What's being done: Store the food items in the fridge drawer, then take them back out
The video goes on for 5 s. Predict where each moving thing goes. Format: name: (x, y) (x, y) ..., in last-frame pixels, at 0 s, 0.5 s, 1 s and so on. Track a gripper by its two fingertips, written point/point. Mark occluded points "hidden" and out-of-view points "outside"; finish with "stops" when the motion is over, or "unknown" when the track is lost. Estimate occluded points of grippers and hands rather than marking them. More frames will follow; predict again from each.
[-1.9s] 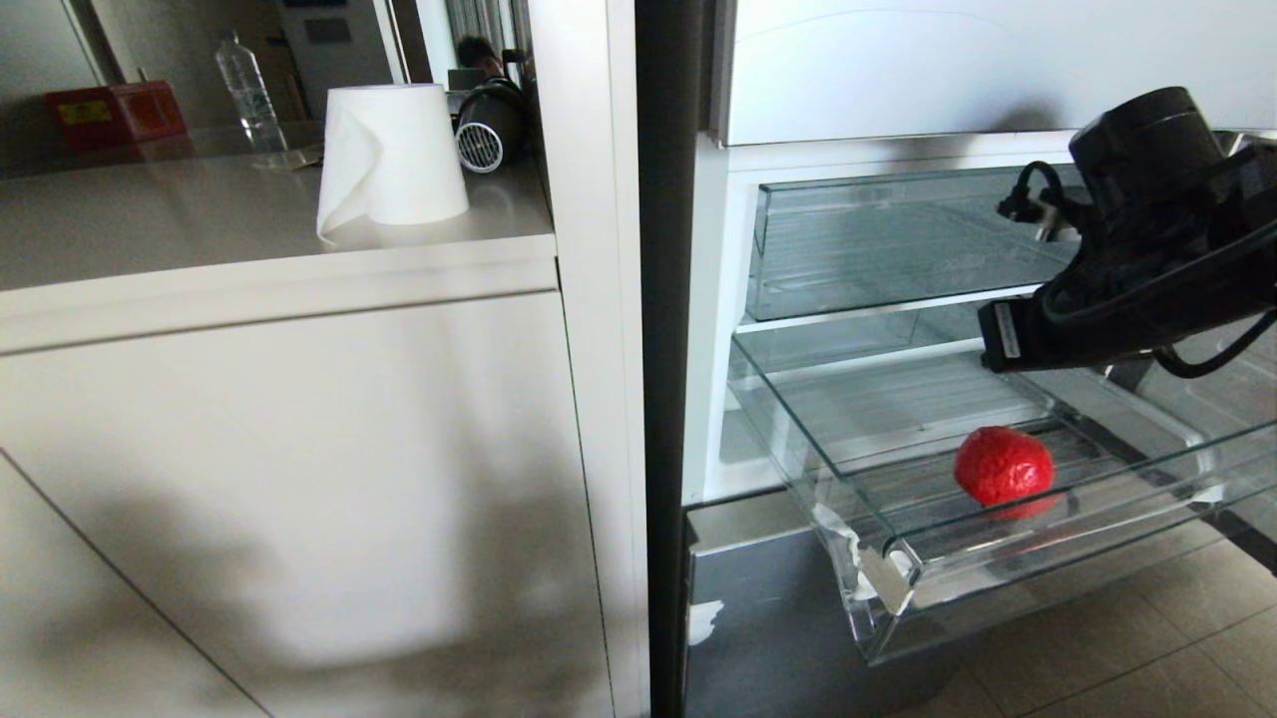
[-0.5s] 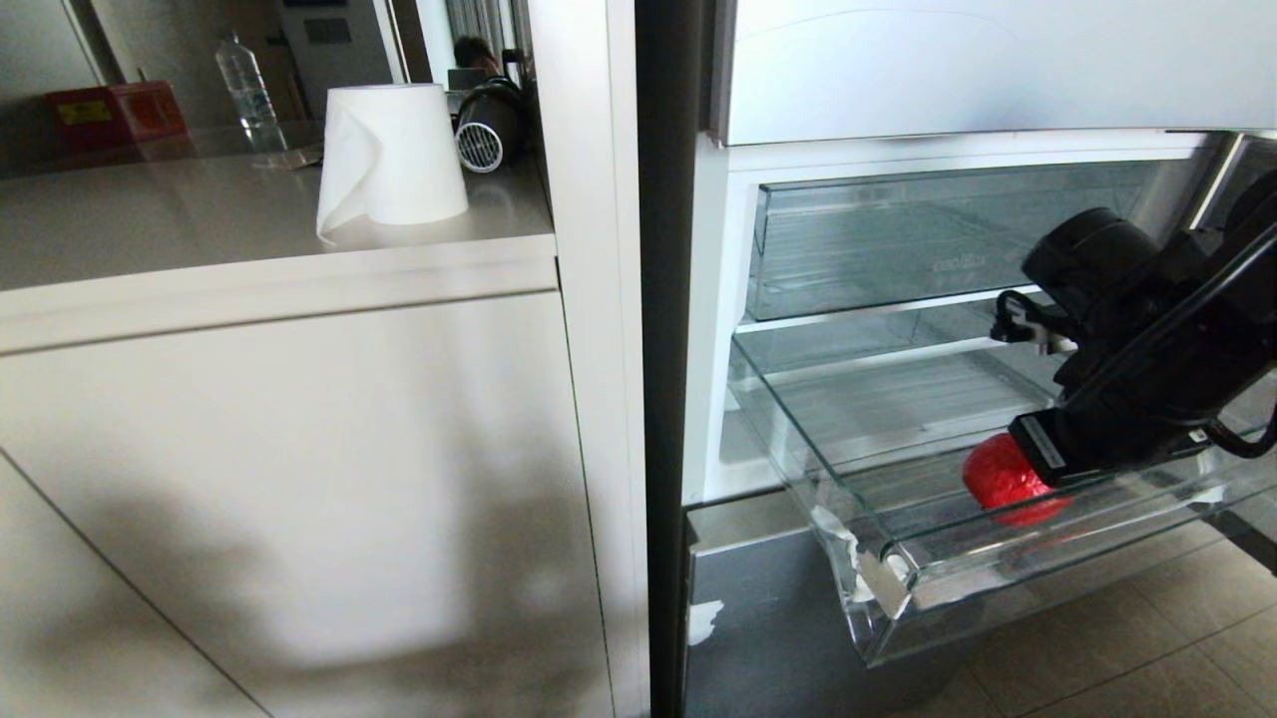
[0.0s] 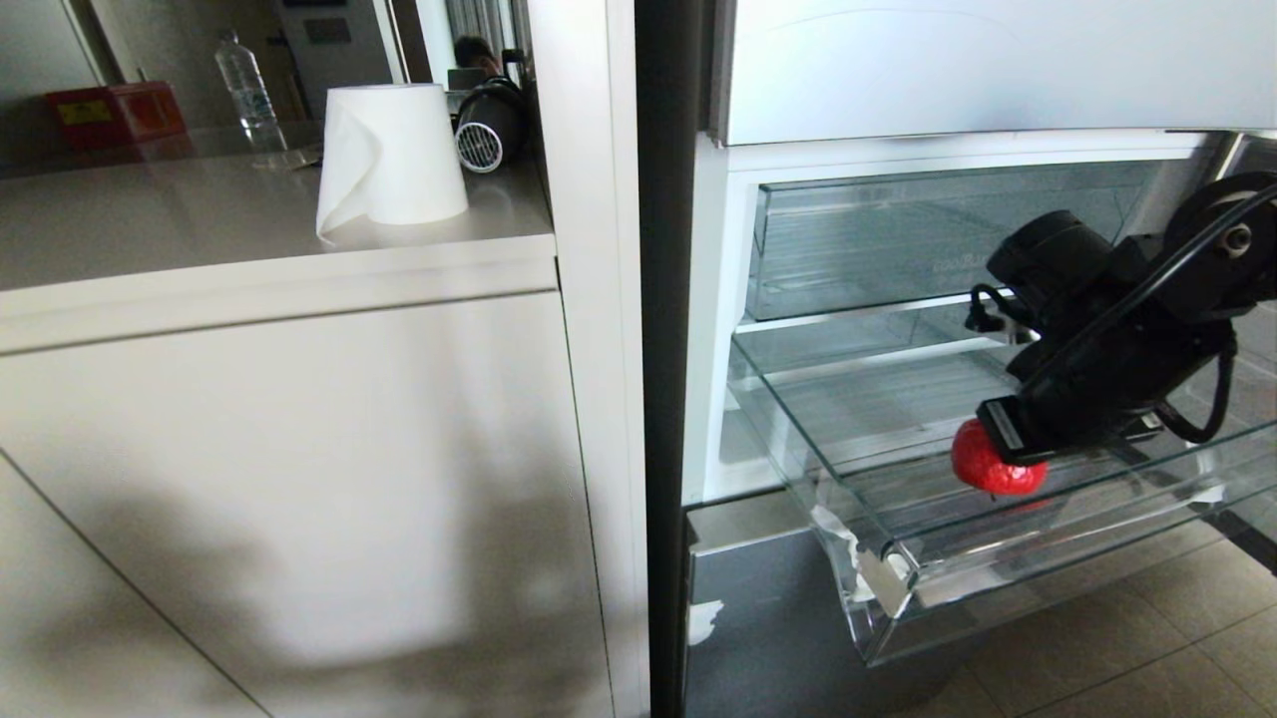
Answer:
red apple: (1000, 455) (929, 444) (890, 517) (900, 525) (900, 525) (897, 525) (897, 525) (899, 525) (909, 530) stops
robot's right gripper: (1006, 457)/(1008, 456) (968, 385)/(970, 385) (969, 410)/(971, 410) (922, 426)/(924, 426) (903, 445)/(905, 445) (915, 470)/(917, 470) (878, 484)/(936, 478) (856, 503)/(937, 490) (854, 520)/(942, 501) (871, 535)/(966, 513) (869, 543)/(962, 517)

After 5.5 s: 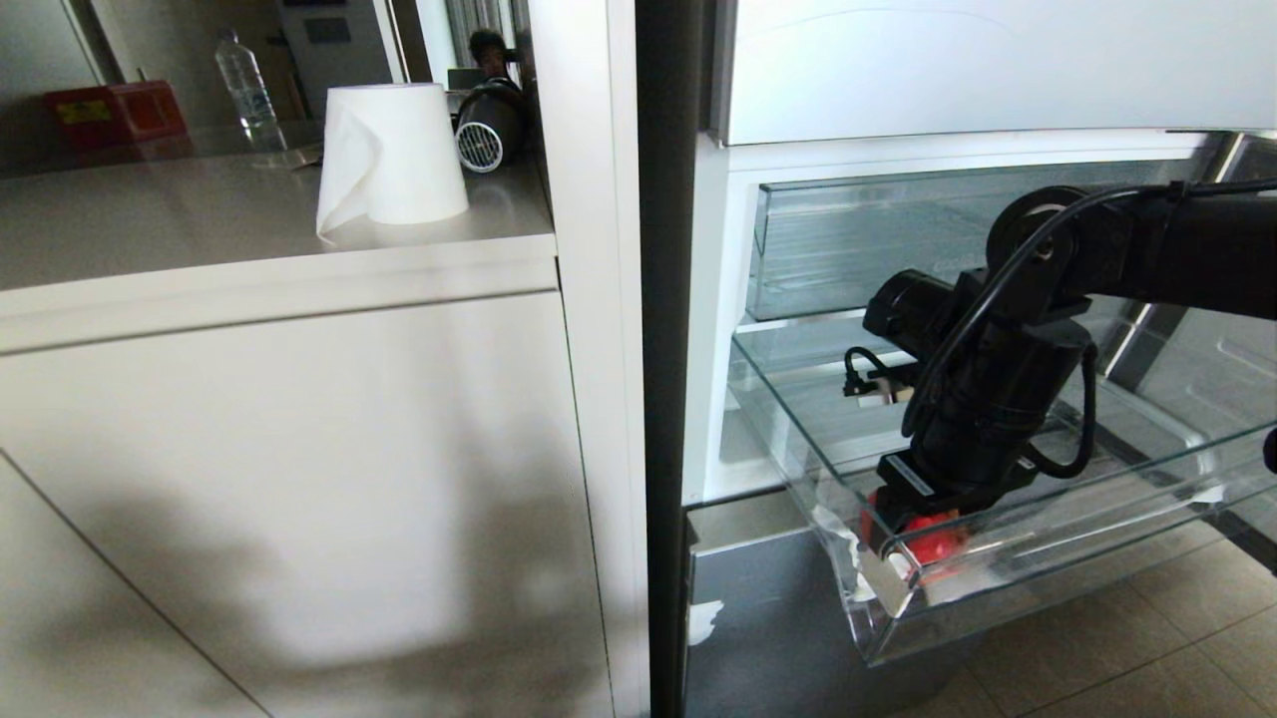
red apple: (914, 525) (931, 498) (948, 471) (1036, 413) hidden hidden hidden (1261, 714) hidden hidden hidden
robot's right gripper: (865, 545)/(941, 524) (870, 535)/(933, 518) (904, 488)/(971, 469) (993, 425)/(1070, 407) outside outside outside outside outside stops

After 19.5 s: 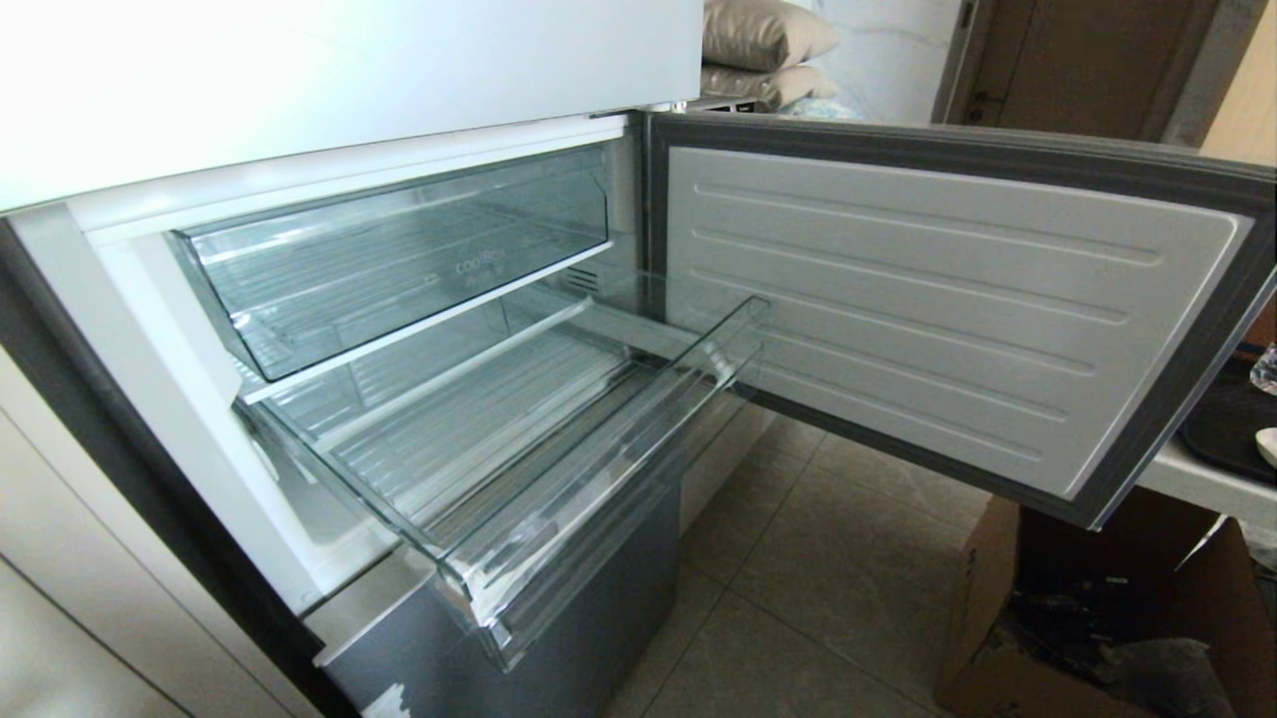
robot's right gripper: outside outside outside outside outside outside outside outside (1254, 415)/outside (1265, 407)/outside outside

